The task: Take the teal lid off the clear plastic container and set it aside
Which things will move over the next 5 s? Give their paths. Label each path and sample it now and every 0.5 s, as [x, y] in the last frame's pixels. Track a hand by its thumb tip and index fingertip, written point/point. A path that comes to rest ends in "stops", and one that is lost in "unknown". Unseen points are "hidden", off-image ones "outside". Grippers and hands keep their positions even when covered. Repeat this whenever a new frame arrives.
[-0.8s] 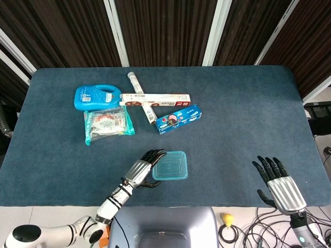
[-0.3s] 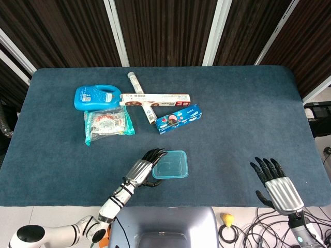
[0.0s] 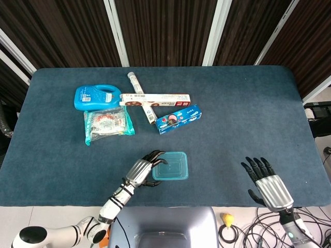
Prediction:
right robot hand: [249, 190]/[241, 163] [207, 182]/[195, 164] [189, 181]/[181, 170] [183, 181]/[177, 172] [184, 181]/[178, 171] [183, 180]/[178, 170] [183, 178]/[178, 168] [182, 176]/[176, 166] [178, 175]/[172, 165] [177, 176]/[170, 164] [176, 177]/[170, 166]

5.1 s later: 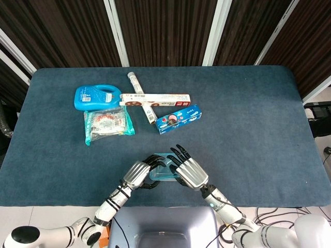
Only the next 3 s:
teal plastic lid: [167, 166] [167, 165] [173, 161] [200, 153] [212, 158] [221, 164] [222, 168]
clear plastic container: [167, 168] [168, 170] [169, 175] stops
left robot hand: [160, 181]/[166, 166] [159, 174]/[161, 144] [142, 164]/[143, 134] [114, 159]/[115, 130] [103, 163]/[104, 135] [93, 167]/[94, 139] [88, 170]/[90, 141]
right robot hand: [175, 177]/[170, 166] [175, 177]/[170, 167] [182, 169]/[177, 160] [207, 157]/[202, 149] [221, 167]/[211, 151] [233, 177]/[220, 155] [238, 183]/[223, 158]

